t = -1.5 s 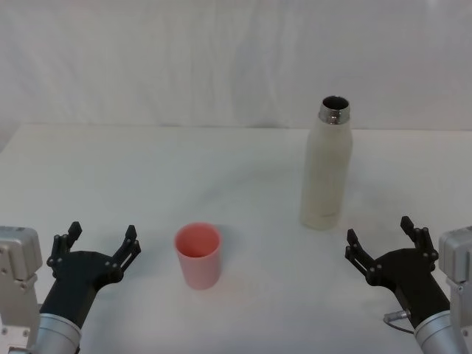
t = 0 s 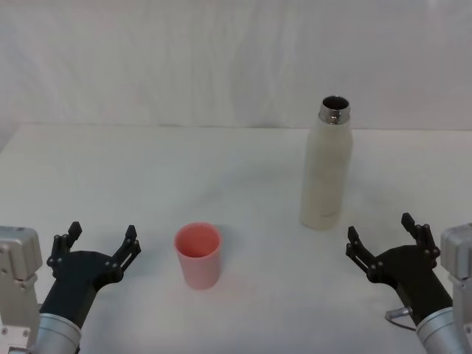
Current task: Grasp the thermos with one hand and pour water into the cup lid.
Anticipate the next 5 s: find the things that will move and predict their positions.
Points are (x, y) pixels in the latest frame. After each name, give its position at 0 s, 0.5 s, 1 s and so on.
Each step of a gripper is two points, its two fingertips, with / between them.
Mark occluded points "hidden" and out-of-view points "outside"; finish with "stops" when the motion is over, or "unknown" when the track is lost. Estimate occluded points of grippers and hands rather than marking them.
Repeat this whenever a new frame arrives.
right gripper: (352, 229)/(406, 216) (350, 222)/(402, 206) (348, 215)/(399, 195) (340, 207)/(389, 188) (331, 200)/(376, 182) (321, 192)/(364, 176) (318, 185)/(361, 168) (315, 177)/(358, 161) (312, 170)/(355, 155) (311, 167)/(354, 152) (310, 163)/(352, 150)

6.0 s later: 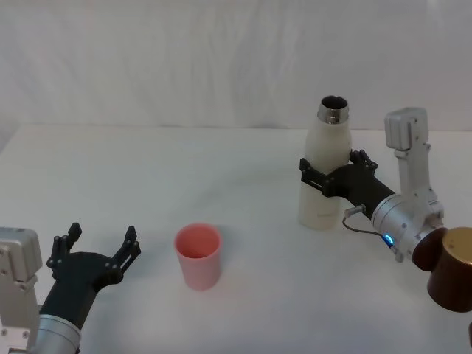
cream thermos bottle: (324, 167) (325, 166) (327, 164) (325, 164) (324, 164) (324, 164) (333, 159) (338, 162) (326, 172) (315, 182) (305, 191)
right gripper: (303, 160)/(347, 151) (302, 159)/(347, 151) (304, 158)/(349, 150) (303, 157)/(347, 149) (301, 156)/(345, 149) (301, 156)/(345, 149) (308, 153)/(354, 144) (310, 161)/(361, 145) (301, 178)/(345, 151) (293, 194)/(330, 157) (284, 208)/(314, 162)

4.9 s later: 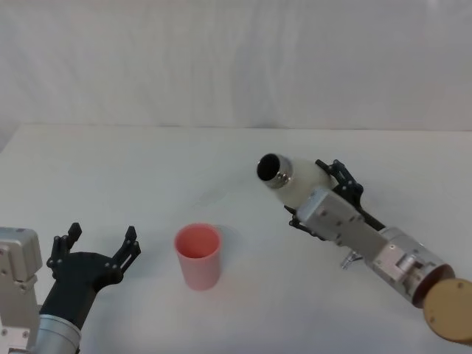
cream thermos bottle: (306, 190) (299, 193) (290, 195) (285, 195) (284, 193) (282, 193) (277, 194) (274, 191) (275, 186) stops
right gripper: (286, 207)/(318, 162) (277, 212)/(300, 163) (270, 215)/(286, 165) (267, 216)/(278, 166) (267, 218)/(274, 167) (267, 220)/(270, 168) (264, 222)/(265, 169) (263, 220)/(260, 167) (264, 216)/(260, 163) stops

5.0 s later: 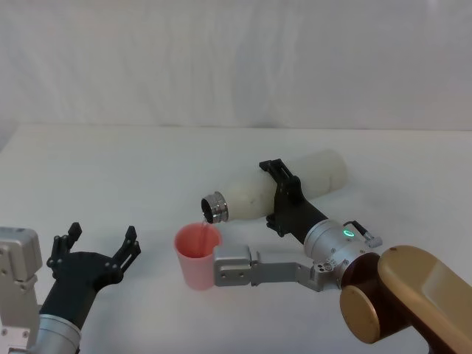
cream thermos bottle: (277, 187) (275, 186) (275, 186) (277, 185) (293, 174) (313, 161) (308, 166) (288, 179) (277, 189) (275, 196) (276, 199)
right gripper: (266, 217)/(261, 164) (265, 216)/(260, 164) (264, 216)/(259, 164) (265, 214)/(264, 162) (274, 195)/(291, 148) (287, 172)/(323, 132) (279, 169)/(327, 147) (261, 176)/(309, 160) (251, 185)/(299, 169) (249, 193)/(297, 176) (249, 196)/(297, 179)

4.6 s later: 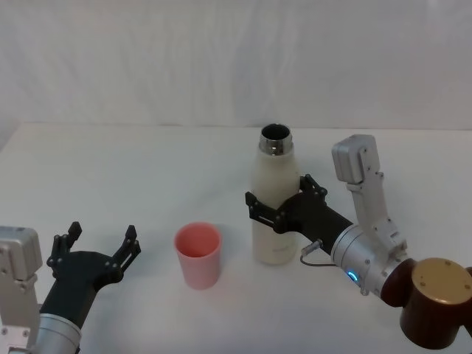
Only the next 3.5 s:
right gripper: (249, 194)/(296, 177) (249, 197)/(297, 180) (249, 195)/(299, 178) (252, 196)/(300, 178) (255, 197)/(302, 178) (262, 207)/(306, 183) (276, 225)/(319, 200) (283, 248)/(327, 221)

